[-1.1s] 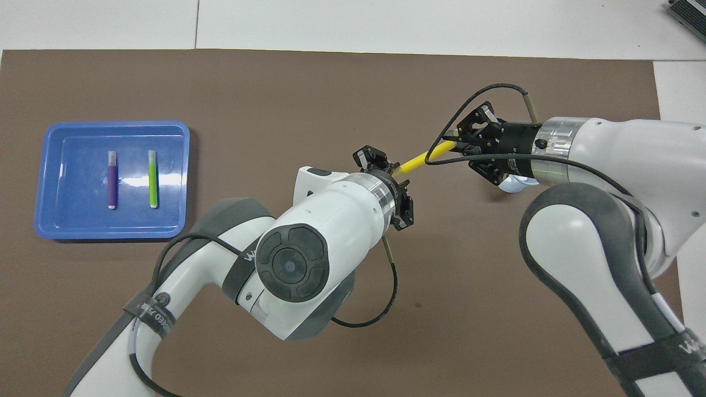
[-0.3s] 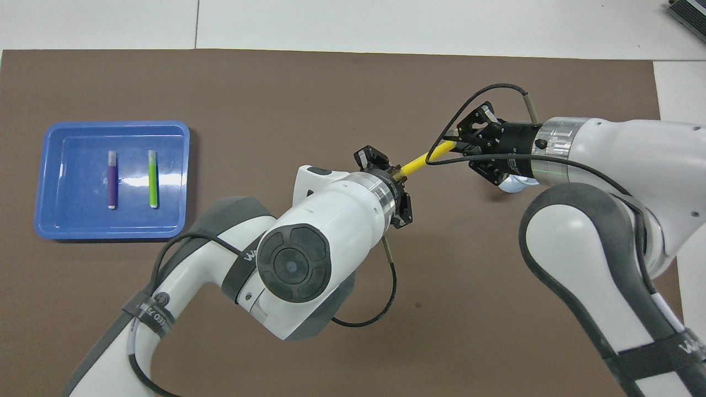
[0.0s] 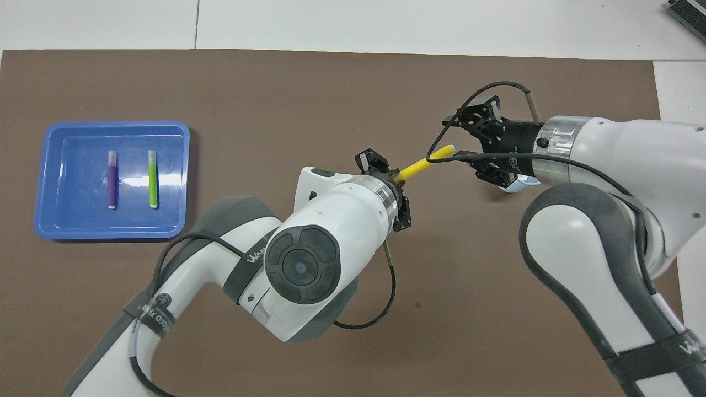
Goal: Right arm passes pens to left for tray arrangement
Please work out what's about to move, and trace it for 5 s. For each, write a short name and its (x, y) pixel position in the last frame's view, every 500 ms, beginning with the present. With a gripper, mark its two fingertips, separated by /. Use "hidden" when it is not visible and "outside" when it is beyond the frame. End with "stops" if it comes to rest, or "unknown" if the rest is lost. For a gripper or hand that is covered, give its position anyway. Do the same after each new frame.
yellow pen: (421, 165) (403, 176) (336, 169) (229, 179) (122, 189) (48, 188) (62, 182) (66, 183) (74, 183) stops
robot's left gripper: (394, 172)/(399, 180) (379, 177)/(382, 186) (311, 159)/(310, 168) (218, 160)/(213, 168) (118, 161)/(109, 164) (40, 166)/(30, 165) (72, 166)/(64, 164) (68, 164)/(60, 163) (78, 163)/(70, 163) (90, 163)/(59, 163) (77, 157)/(28, 156)
robot's right gripper: (456, 153)/(446, 123) (496, 153)/(474, 117) (570, 176)/(524, 163) (648, 193)/(588, 187) (686, 198)/(623, 192) stops

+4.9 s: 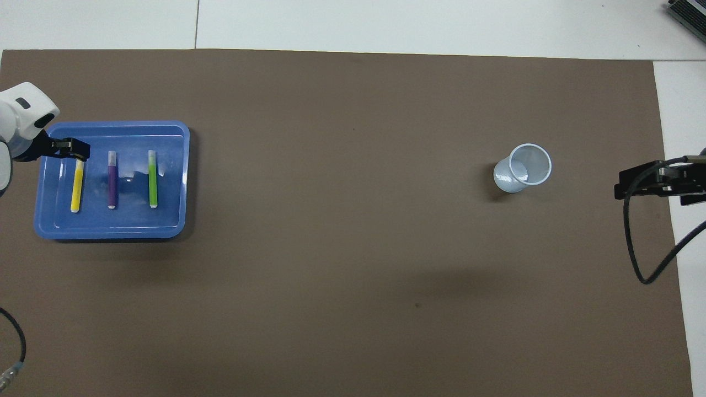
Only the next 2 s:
robot's left gripper: (80, 155)/(32, 154) (80, 179)/(26, 180) (49, 212)/outside (57, 211)/outside (57, 196)/outside

